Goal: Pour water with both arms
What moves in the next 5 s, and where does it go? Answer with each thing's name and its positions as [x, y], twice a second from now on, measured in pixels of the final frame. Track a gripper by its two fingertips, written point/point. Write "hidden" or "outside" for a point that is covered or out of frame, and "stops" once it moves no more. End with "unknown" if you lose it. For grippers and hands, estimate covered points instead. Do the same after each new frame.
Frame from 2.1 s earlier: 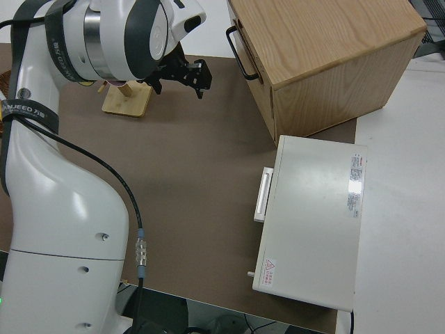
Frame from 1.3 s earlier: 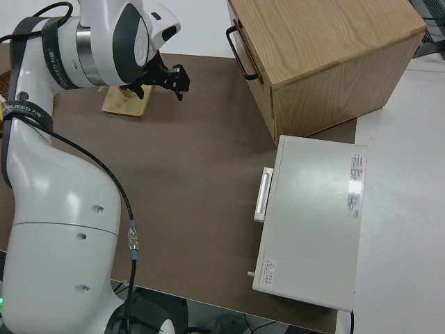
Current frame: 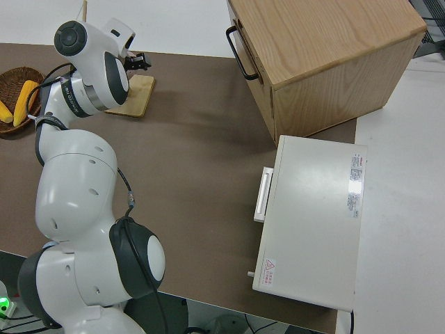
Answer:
pink mug: hidden hidden hidden hidden [169, 77] [126, 104] [83, 130] [54, 149] stops
right gripper: [120, 75]/[147, 70] [122, 74]/[143, 68] [125, 72]/[140, 67] [143, 73]/[154, 70] [170, 75]/[180, 75] [129, 104]/[139, 106] [89, 133]/[98, 137] [60, 153]/[69, 158] [56, 155]/[65, 159] [53, 156]/[60, 161] [60, 148]/[71, 153]

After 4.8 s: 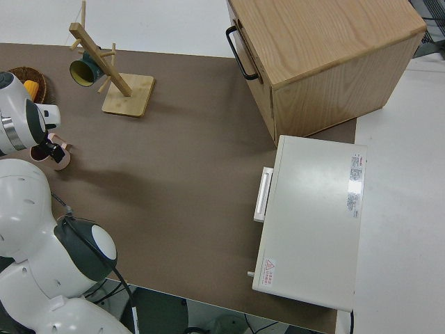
clear water cup with white top: hidden hidden hidden hidden [11, 164] [16, 173] [15, 173] [14, 173] [12, 172] [10, 171] [9, 170]
right gripper: [51, 157]/[58, 161] [73, 134]/[91, 140] [96, 110]/[124, 118] [128, 95]/[165, 103] [167, 97]/[208, 103] [174, 97]/[216, 104] [171, 97]/[213, 104] [168, 97]/[210, 104] stops
left gripper: outside outside outside outside [16, 165]/[16, 151] [20, 172]/[23, 158] [18, 170]/[21, 156] [16, 169]/[20, 155] [14, 166]/[18, 153] [13, 163]/[16, 152] [12, 161]/[16, 151]

